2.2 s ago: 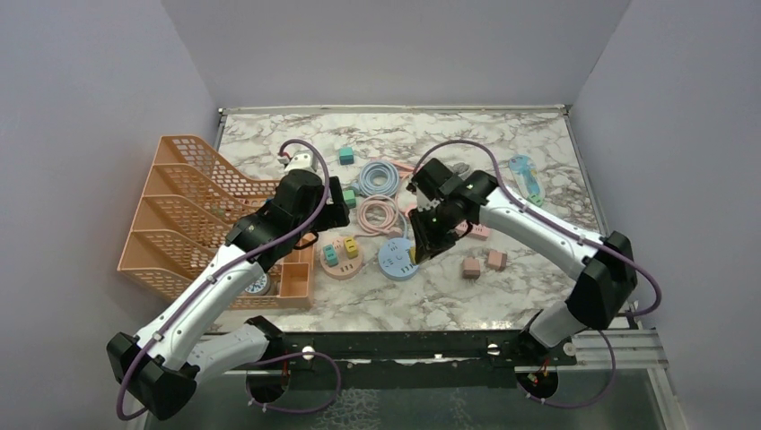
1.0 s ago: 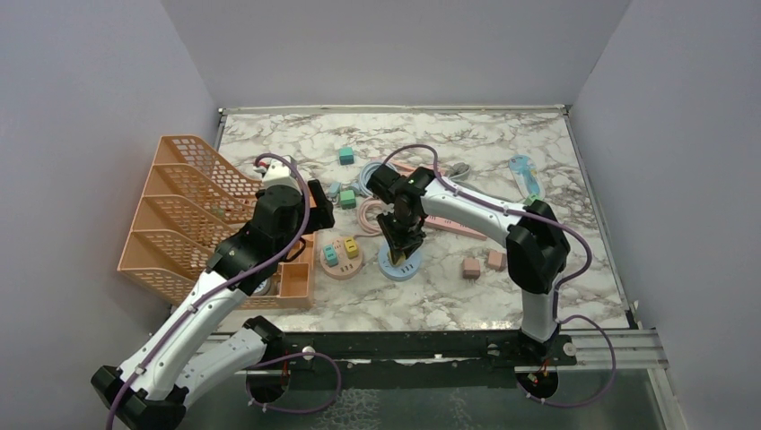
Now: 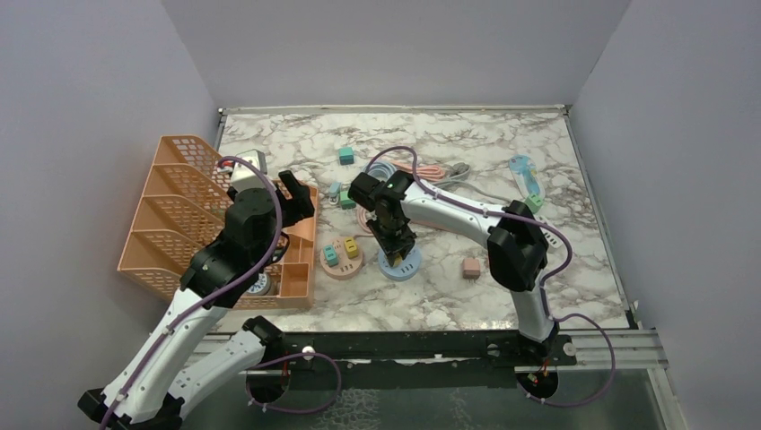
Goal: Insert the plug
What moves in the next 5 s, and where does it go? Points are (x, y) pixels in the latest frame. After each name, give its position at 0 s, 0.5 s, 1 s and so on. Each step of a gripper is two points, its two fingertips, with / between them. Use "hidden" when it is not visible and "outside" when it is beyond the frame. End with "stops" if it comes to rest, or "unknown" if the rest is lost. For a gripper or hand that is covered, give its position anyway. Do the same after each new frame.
yellow plug: (396, 258) (396, 257) (392, 255) (381, 252) (374, 252) (369, 264) (369, 283) hidden hidden (381, 252) (386, 254)
robot's left gripper: (276, 194)/(306, 187) (270, 194)/(301, 186) (270, 195)/(300, 187) (270, 196)/(301, 188) (271, 196)/(303, 189) (273, 196)/(305, 189) (272, 193)/(304, 186) (277, 192)/(310, 186) (297, 194)/(331, 191) (360, 215)/(380, 232) (383, 239)/(387, 256)
robot's right gripper: (394, 262)/(402, 258) (393, 263)/(401, 259) (388, 259)/(396, 255) (374, 255)/(386, 251) (367, 247)/(384, 241) (369, 243)/(390, 236) (359, 272)/(379, 262) (368, 292)/(381, 282) (364, 280)/(370, 274) (387, 262)/(388, 254) (386, 266)/(384, 257)

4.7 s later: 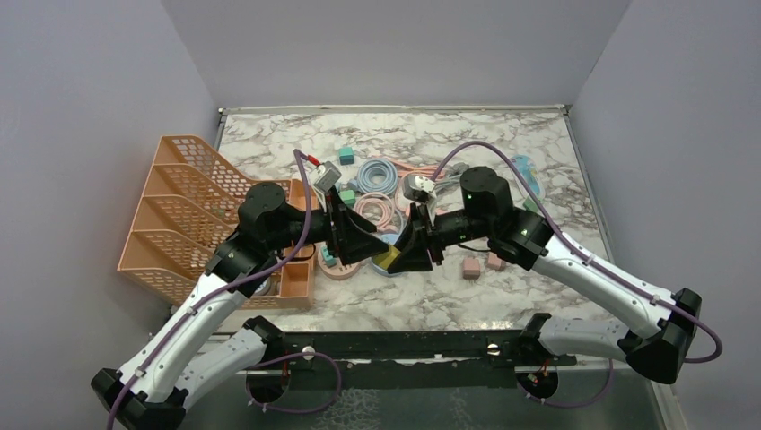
yellow plug: (386, 257) (385, 252) (383, 246) (388, 200) (390, 182) (383, 183) (376, 193) (382, 230) (385, 254) stops
robot's left gripper: (378, 228)/(388, 246) (383, 246)/(385, 256) (383, 237)/(385, 243) (380, 186)/(384, 187) (379, 174)/(382, 172) (375, 174)/(378, 172) (366, 176)/(375, 173) (314, 187)/(346, 186) (302, 190)/(335, 187) (302, 194)/(334, 191) (303, 196)/(334, 192)
robot's right gripper: (388, 266)/(387, 258) (384, 266)/(383, 258) (382, 262)/(382, 252) (386, 215)/(386, 204) (381, 186)/(380, 183) (384, 178)/(382, 178) (376, 183)/(376, 184) (386, 233)/(393, 232) (380, 251)/(387, 249) stops

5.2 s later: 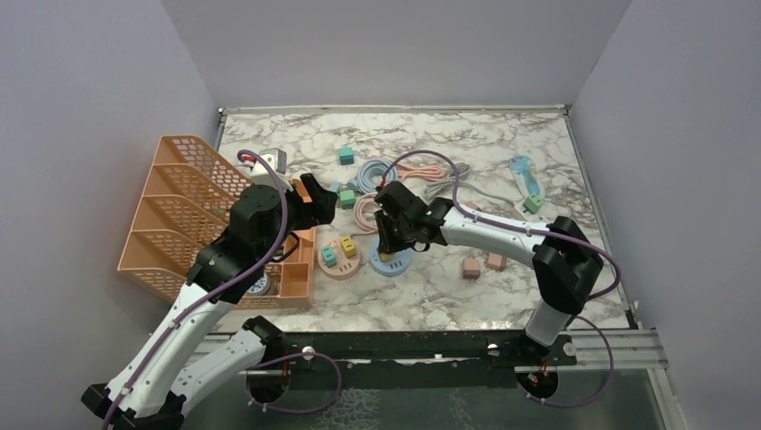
pink plug: (471, 268) (471, 268) (471, 268) (471, 268) (471, 268) (471, 268) (471, 268) (471, 268) (465, 263) (451, 244) (442, 227)
robot's left gripper: (303, 197)/(335, 193) (303, 197)/(334, 193) (269, 180)/(304, 172) (260, 180)/(295, 170) (263, 180)/(299, 172) (285, 182)/(322, 177) (340, 197)/(370, 195) (364, 194)/(390, 188) (378, 203)/(403, 199) (405, 236)/(430, 240) (421, 230)/(441, 231)
robot's right gripper: (383, 249)/(390, 246) (380, 247)/(388, 245) (378, 252)/(386, 249) (376, 253)/(384, 250) (371, 253)/(385, 249) (386, 238)/(407, 236) (464, 254)/(491, 261) (462, 265)/(486, 268) (462, 263)/(476, 266) (448, 229)/(457, 241) (437, 218)/(442, 233)

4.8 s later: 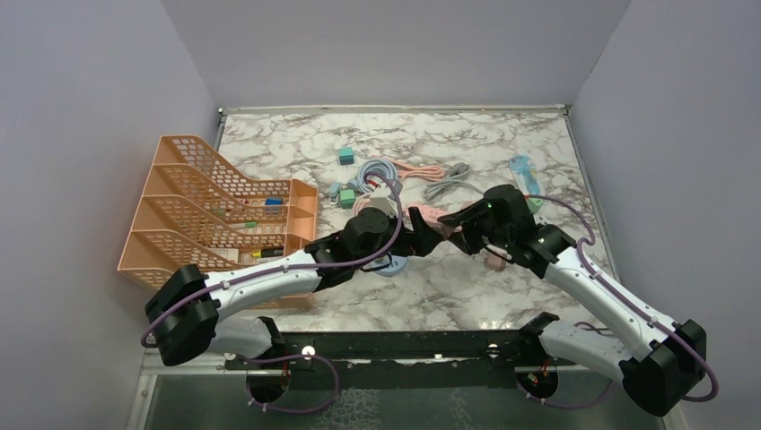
pink plug: (445, 229) (439, 225) (434, 225) (425, 221) (426, 225) (426, 225) (424, 224) (418, 222) (413, 237) (402, 246) (402, 244)
robot's left gripper: (417, 233)/(441, 236) (428, 227)/(439, 227) (429, 225)/(437, 226) (414, 219)/(421, 223) (424, 225)/(427, 233) (424, 225)/(425, 233) (424, 227)/(426, 234) (384, 200)/(408, 211) (336, 181)/(368, 185) (329, 169)/(363, 175) (326, 169)/(360, 175)
robot's right gripper: (441, 220)/(447, 234) (434, 217)/(439, 231) (428, 215)/(436, 235) (444, 216)/(456, 215) (429, 236)/(430, 223) (429, 231)/(427, 223) (426, 230)/(424, 223) (413, 212)/(417, 210) (415, 231)/(423, 229) (395, 245)/(404, 244) (400, 240)/(410, 239)

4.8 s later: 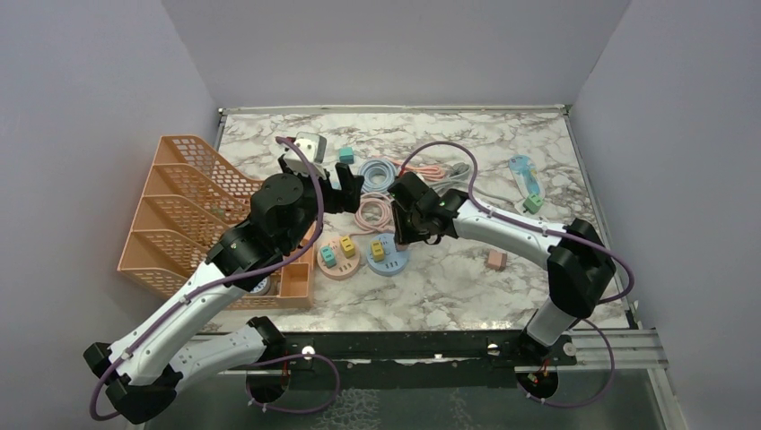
pink plug: (496, 260) (496, 260) (496, 260) (496, 260) (496, 260) (496, 260) (496, 260) (496, 260) (496, 260) (493, 258) (476, 244)
robot's left gripper: (327, 169)/(362, 176) (324, 168)/(358, 174) (324, 169)/(358, 175) (322, 167)/(357, 174) (321, 167)/(356, 173) (320, 169)/(355, 175) (321, 168)/(356, 175) (351, 178)/(382, 190) (382, 200)/(407, 215) stops
robot's right gripper: (398, 239)/(407, 238) (400, 242)/(409, 241) (397, 243)/(406, 241) (394, 245)/(403, 242) (394, 249)/(403, 246) (391, 247)/(400, 245) (394, 241)/(415, 239) (464, 231)/(492, 240) (484, 249)/(511, 262) (484, 254)/(502, 261) (467, 240)/(483, 246)

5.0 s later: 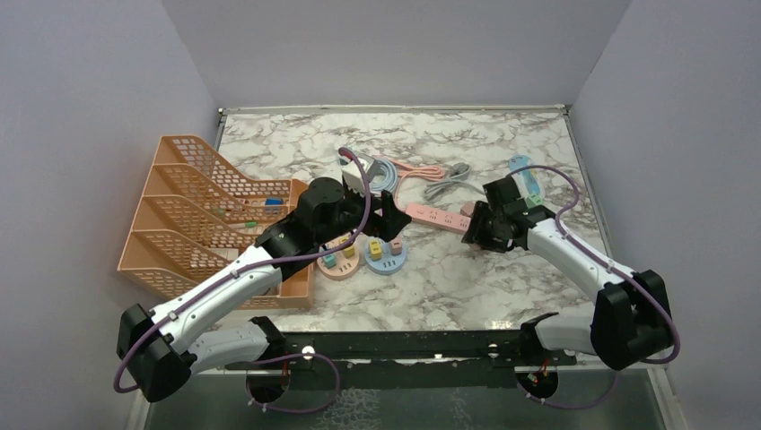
pink plug: (476, 244) (443, 231) (425, 218) (423, 217) (422, 218) (423, 217) (423, 216) (426, 208) (439, 210) (441, 211) (434, 210)
robot's left gripper: (386, 204)/(411, 217) (400, 216)/(419, 238) (423, 205)/(434, 229) (426, 210)/(433, 226) (417, 217)/(423, 232) (418, 217)/(424, 231) (418, 216)/(425, 231) (386, 196)/(410, 215) (359, 202)/(389, 213) stops
robot's right gripper: (466, 240)/(483, 246) (427, 223)/(436, 228) (422, 221)/(423, 223) (420, 217)/(423, 220) (424, 221)/(432, 222) (419, 224)/(424, 228) (418, 221)/(421, 223) (424, 211)/(430, 210) (437, 211)/(442, 206) (439, 212)/(443, 207) (433, 213)/(436, 207)

